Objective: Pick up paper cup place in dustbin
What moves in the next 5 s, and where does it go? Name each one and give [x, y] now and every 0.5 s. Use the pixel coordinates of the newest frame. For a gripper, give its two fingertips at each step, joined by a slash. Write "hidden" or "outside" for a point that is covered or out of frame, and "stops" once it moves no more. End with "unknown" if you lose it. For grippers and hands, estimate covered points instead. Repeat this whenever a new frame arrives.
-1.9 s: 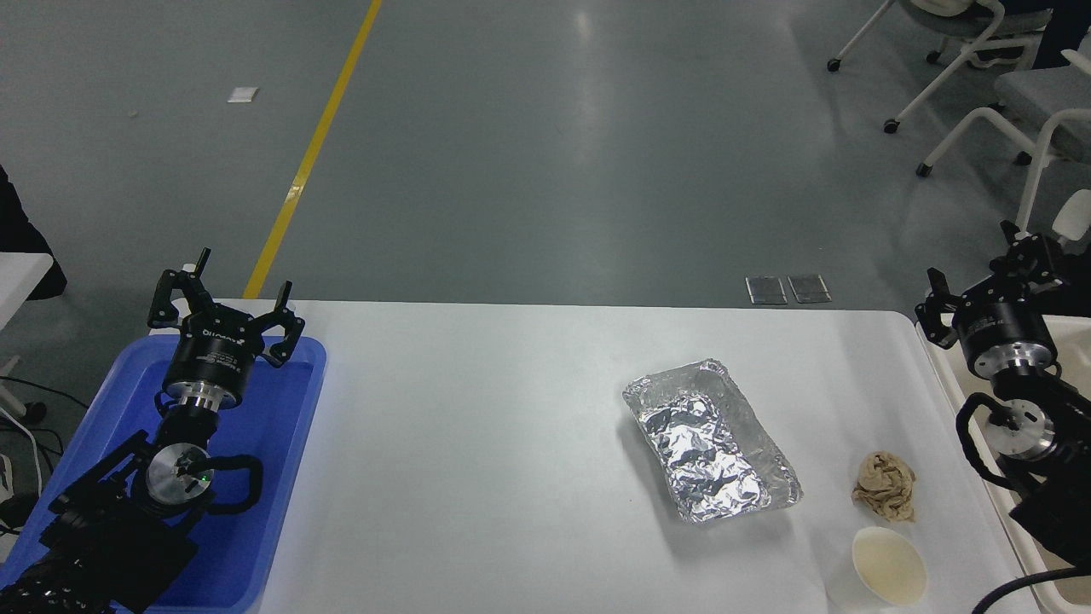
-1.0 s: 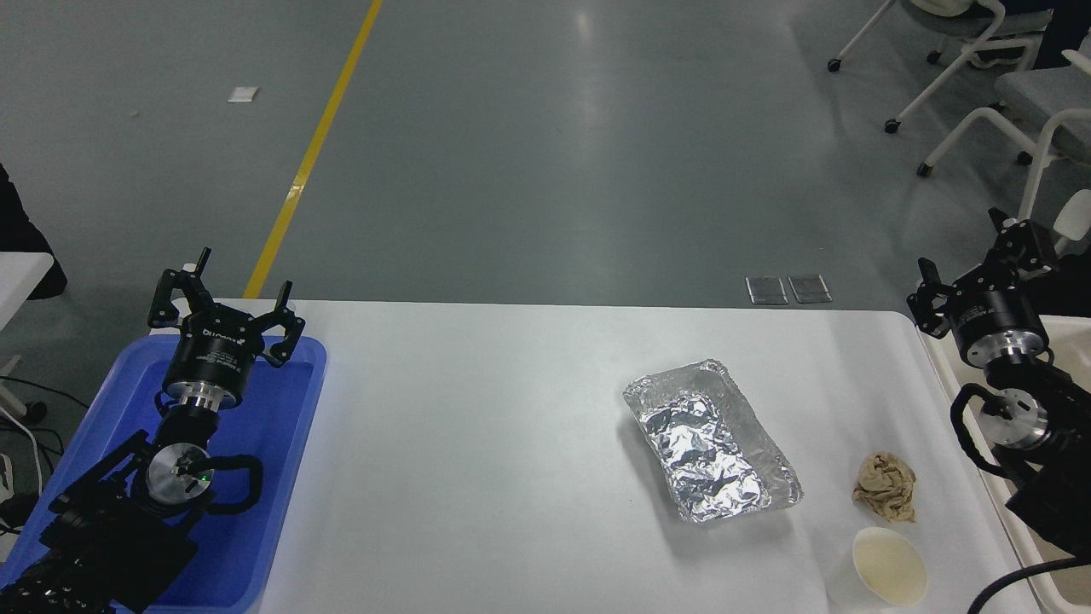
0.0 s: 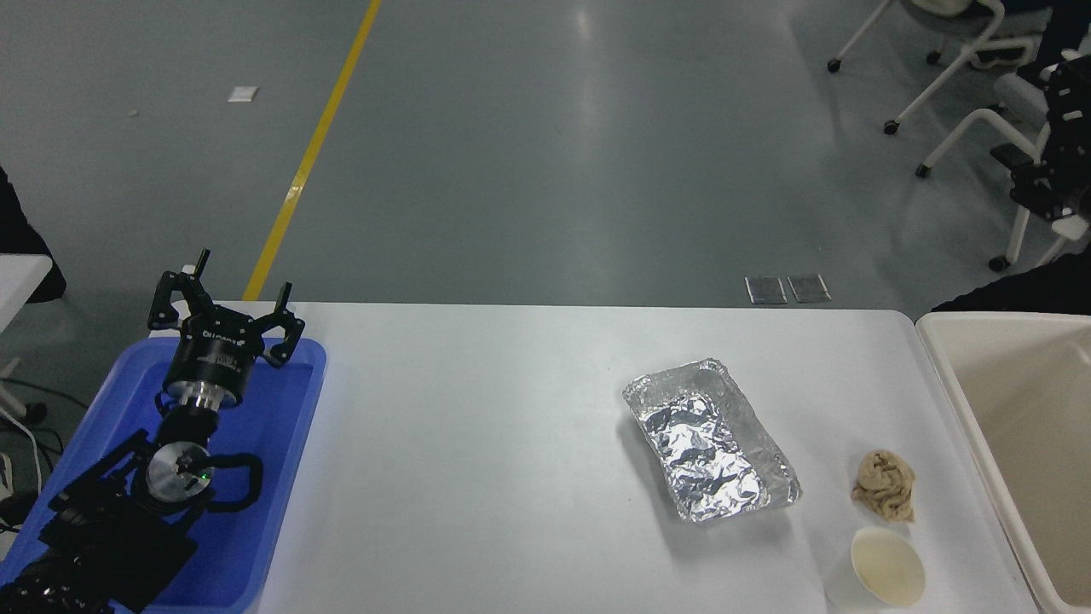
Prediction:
white paper cup: [876, 571] [876, 571] [876, 571] [876, 571] [876, 571] [876, 571] [876, 571] [881, 571] [900, 556] [923, 465] [943, 341]
robot's right gripper: [1022, 69]/[998, 145] [924, 132]/[979, 175] [904, 307]/[988, 324] [941, 426]/[1040, 443] [947, 466]/[1047, 476] [932, 530]/[1019, 536] [919, 567]/[1000, 574] [920, 585]/[945, 587] [932, 574]/[932, 574] [951, 494]/[951, 494] [963, 342]/[963, 342]

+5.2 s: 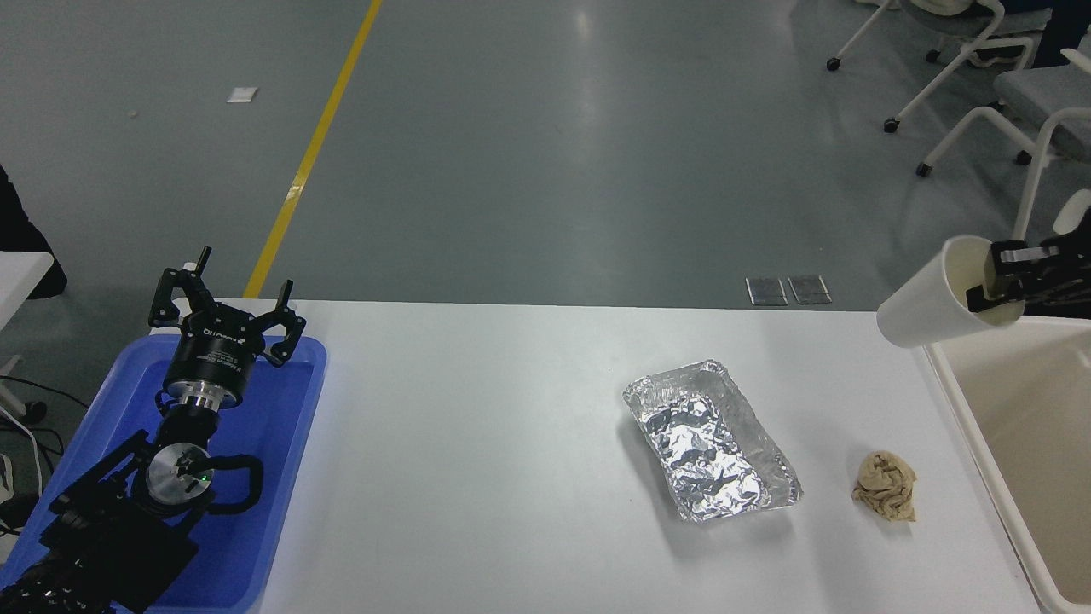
white paper cup: [949, 295] [979, 251] [1016, 252] [1064, 290] hidden hidden [1043, 549] hidden hidden hidden hidden
robot's right gripper: [976, 306]/[976, 306] [1000, 270]/[1000, 270] [1053, 249]/[1053, 249] outside outside outside outside outside [1014, 201]/[1080, 243] [892, 185]/[962, 219] [893, 251]/[980, 276]

